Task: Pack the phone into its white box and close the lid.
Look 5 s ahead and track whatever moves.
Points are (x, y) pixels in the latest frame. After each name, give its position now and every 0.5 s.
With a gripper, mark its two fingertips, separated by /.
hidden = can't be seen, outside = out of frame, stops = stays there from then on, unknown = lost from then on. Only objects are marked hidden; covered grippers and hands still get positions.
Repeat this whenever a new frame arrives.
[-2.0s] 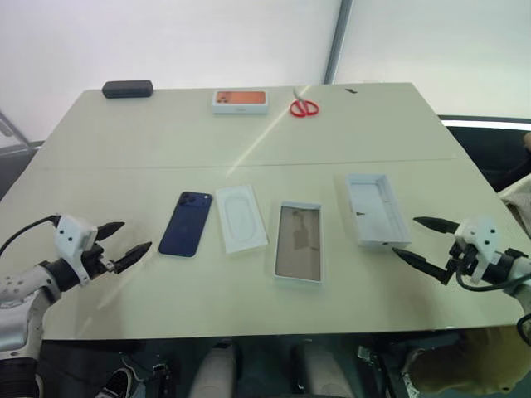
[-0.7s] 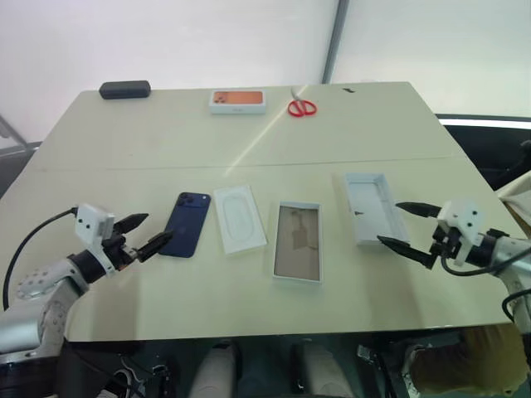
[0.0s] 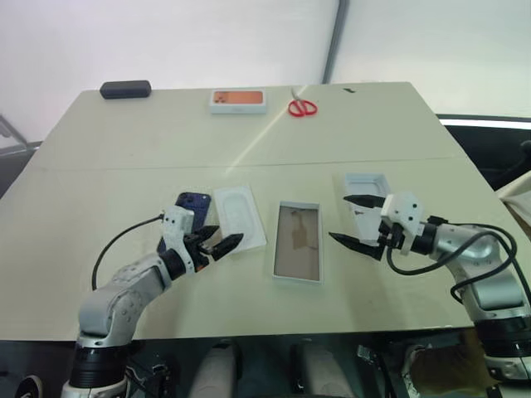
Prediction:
white paper insert tray: (241, 218) (242, 218) (245, 218) (246, 219) (249, 211) (243, 199) (242, 192) (247, 181) (254, 182) (263, 189) (276, 200)
white box base with brown interior: (300, 242) (300, 242) (300, 242) (300, 242) (304, 242) (304, 242) (304, 242) (292, 216) (289, 214) stops
left gripper: (220, 226)/(244, 234) (224, 231)/(248, 235) (236, 233)/(254, 226) (245, 237)/(251, 232) (242, 236)/(245, 233) (235, 223)/(237, 221) (232, 217)/(235, 215) (238, 207)/(240, 205) (244, 209)/(246, 207) (253, 213)/(255, 210) (265, 216)/(267, 214)
right gripper: (343, 197)/(328, 233) (339, 191)/(324, 227) (338, 188)/(323, 225) (339, 187)/(324, 224) (333, 195)/(319, 232) (303, 221)/(297, 263) (294, 261)/(297, 292) (287, 247)/(286, 251) (284, 236)/(284, 250) (293, 221)/(292, 247) (307, 212)/(303, 238)

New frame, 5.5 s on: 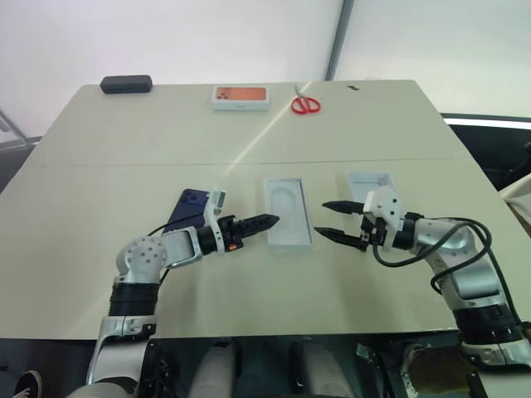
left gripper: (277, 220)/(280, 217) (232, 200)/(248, 207) (215, 194)/(237, 204) (214, 193)/(236, 204) (216, 192)/(237, 203) (218, 194)/(239, 205) (218, 195)/(239, 205) (194, 197)/(210, 206) (177, 208)/(190, 209) (173, 220)/(184, 218) (184, 224)/(194, 220)
right gripper: (322, 204)/(314, 228) (288, 205)/(286, 211) (277, 207)/(276, 209) (276, 214)/(275, 215) (270, 216)/(270, 218) (266, 211)/(265, 213) (279, 207)/(278, 210) (264, 193)/(263, 195) (237, 191)/(236, 194) (219, 216)/(218, 220) (216, 222)/(216, 225)

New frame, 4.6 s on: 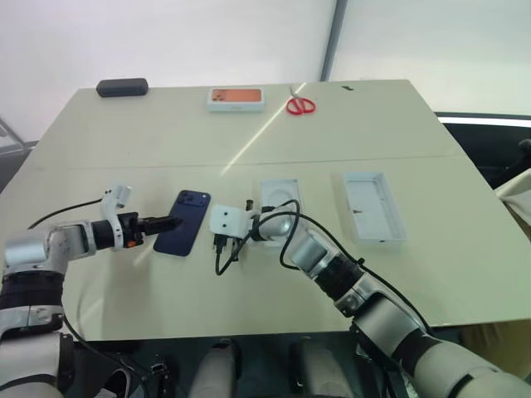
dark blue phone: (186, 224) (192, 223) (200, 221) (202, 217) (205, 213) (207, 208) (207, 202) (208, 199) (210, 197) (214, 196) (223, 199)
white paper insert tray: (283, 213) (285, 214) (287, 214) (287, 214) (287, 214) (287, 214) (287, 214) (286, 214) (280, 218) (269, 230) (271, 231)
white box base with brown interior: (283, 215) (285, 215) (288, 215) (288, 215) (288, 215) (288, 215) (288, 215) (287, 215) (280, 219) (269, 231) (271, 231)
left gripper: (173, 223)/(183, 220) (186, 224)/(197, 220) (198, 225)/(207, 221) (203, 229)/(208, 226) (209, 226)/(213, 223) (216, 221)/(218, 217) (216, 214)/(218, 210) (217, 212)/(219, 208) (219, 209)/(221, 205) (223, 208)/(225, 204) (231, 213)/(234, 209)
right gripper: (215, 221)/(215, 225) (216, 222)/(216, 225) (217, 222)/(217, 226) (217, 222)/(217, 226) (223, 209)/(220, 223) (242, 198)/(235, 227) (284, 226)/(284, 259) (282, 237)/(282, 259) (270, 241)/(270, 264) (260, 253)/(261, 276) (265, 252)/(267, 276)

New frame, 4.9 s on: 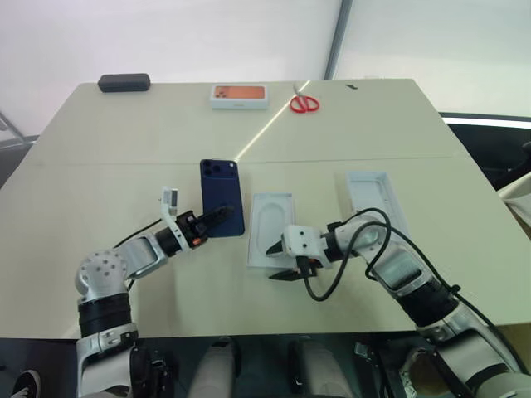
dark blue phone: (222, 198) (237, 206) (254, 215) (264, 223) (259, 224) (258, 225) (263, 226) (261, 221) (263, 221) (266, 226) (266, 228)
left gripper: (231, 212)/(233, 208) (244, 221)/(247, 217) (261, 231)/(263, 226) (273, 237)/(276, 233) (275, 239)/(284, 235) (269, 242)/(286, 242) (262, 245)/(280, 251) (257, 231)/(275, 238) (256, 223)/(274, 231) (252, 218)/(272, 228) (241, 211)/(262, 221)
right gripper: (265, 253)/(268, 277) (280, 238)/(279, 265) (299, 220)/(293, 251) (308, 211)/(300, 244) (301, 210)/(293, 244) (294, 205)/(286, 240) (292, 198)/(282, 232) (286, 197)/(276, 232) (283, 192)/(271, 226) (283, 190)/(271, 224) (286, 191)/(275, 225)

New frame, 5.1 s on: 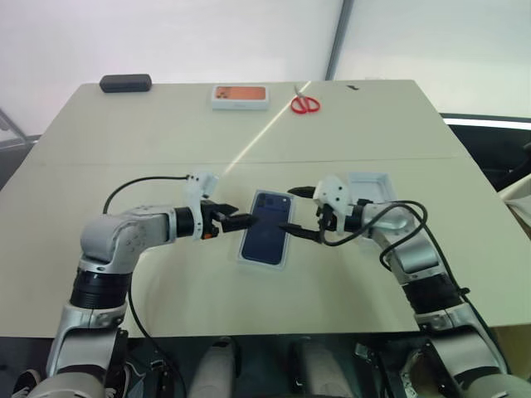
dark blue phone: (266, 228) (273, 226) (281, 223) (289, 220) (296, 218) (300, 217) stops
white paper insert tray: (266, 228) (273, 226) (281, 223) (289, 221) (296, 219) (300, 217) stops
white box base with brown interior: (265, 230) (272, 227) (280, 224) (289, 222) (296, 219) (301, 218) stops
left gripper: (239, 209)/(259, 219) (237, 209)/(247, 214) (253, 214)/(258, 217) (265, 216)/(268, 218) (272, 214)/(275, 216) (277, 212)/(279, 215) (280, 212)/(283, 214) (264, 206)/(270, 214) (247, 196)/(258, 217) (238, 190)/(252, 217) (240, 188)/(254, 218)
right gripper: (287, 191)/(276, 226) (299, 203)/(292, 226) (305, 210)/(302, 220) (312, 213)/(311, 216) (318, 211)/(318, 214) (322, 205)/(321, 207) (327, 180)/(327, 182) (346, 181)/(338, 189) (370, 188)/(351, 203) (379, 196)/(352, 215) (373, 204)/(345, 218)

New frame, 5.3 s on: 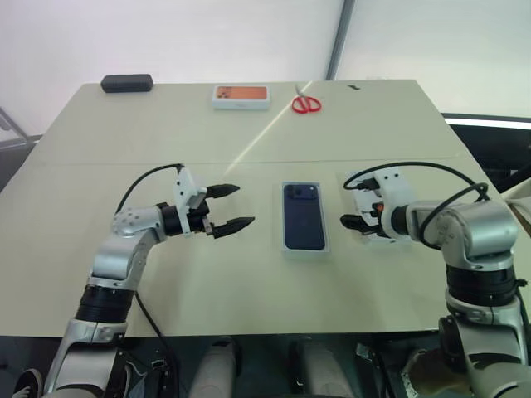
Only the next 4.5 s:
white box lid with blue phone picture: (377, 211) (377, 209) (368, 187) (305, 161) (281, 180) (263, 206) (272, 209) (285, 217) (292, 220) (295, 221)
left gripper: (241, 187)/(256, 218) (244, 186)/(260, 217) (243, 184)/(259, 214) (232, 177)/(252, 202) (222, 166)/(244, 187) (234, 183)/(240, 188) (262, 200)/(264, 202) (269, 205)/(272, 207) (261, 213)/(264, 215) (261, 220)/(263, 221)
right gripper: (370, 208)/(340, 219) (360, 215)/(349, 219) (348, 197)/(343, 198) (297, 172)/(294, 170) (278, 189)/(275, 187) (259, 211)/(256, 209) (276, 198)/(272, 195) (317, 194)/(312, 196) (322, 199)/(318, 202) (319, 202)/(317, 206)

